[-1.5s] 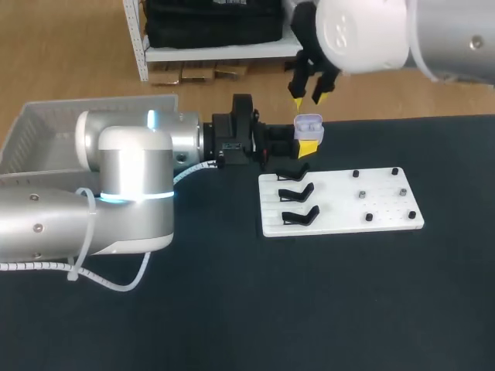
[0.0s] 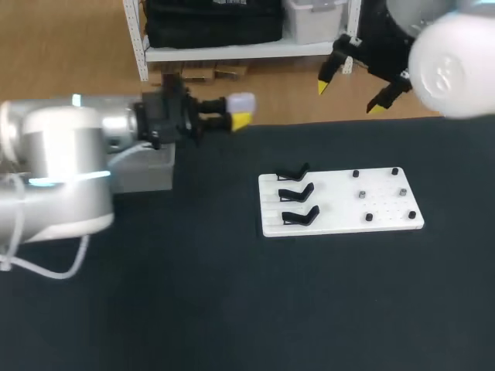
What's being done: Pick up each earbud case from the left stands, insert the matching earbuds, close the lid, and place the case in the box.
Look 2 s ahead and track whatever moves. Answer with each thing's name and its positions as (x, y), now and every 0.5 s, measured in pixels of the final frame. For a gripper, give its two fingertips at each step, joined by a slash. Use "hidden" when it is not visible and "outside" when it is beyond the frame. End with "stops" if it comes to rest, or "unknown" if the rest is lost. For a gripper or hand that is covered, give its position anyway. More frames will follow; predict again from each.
translucent purple earbud case: (241, 105) (147, 94) (121, 123) (127, 140) (132, 154)
robot's left gripper: (247, 107)/(250, 115) (152, 96)/(156, 104) (124, 125)/(128, 132) (126, 118)/(137, 138) (152, 112)/(167, 136)
robot's right gripper: (324, 93)/(368, 111) (328, 95)/(372, 114) (328, 95)/(372, 114) (328, 95)/(371, 114) (335, 102)/(379, 111)

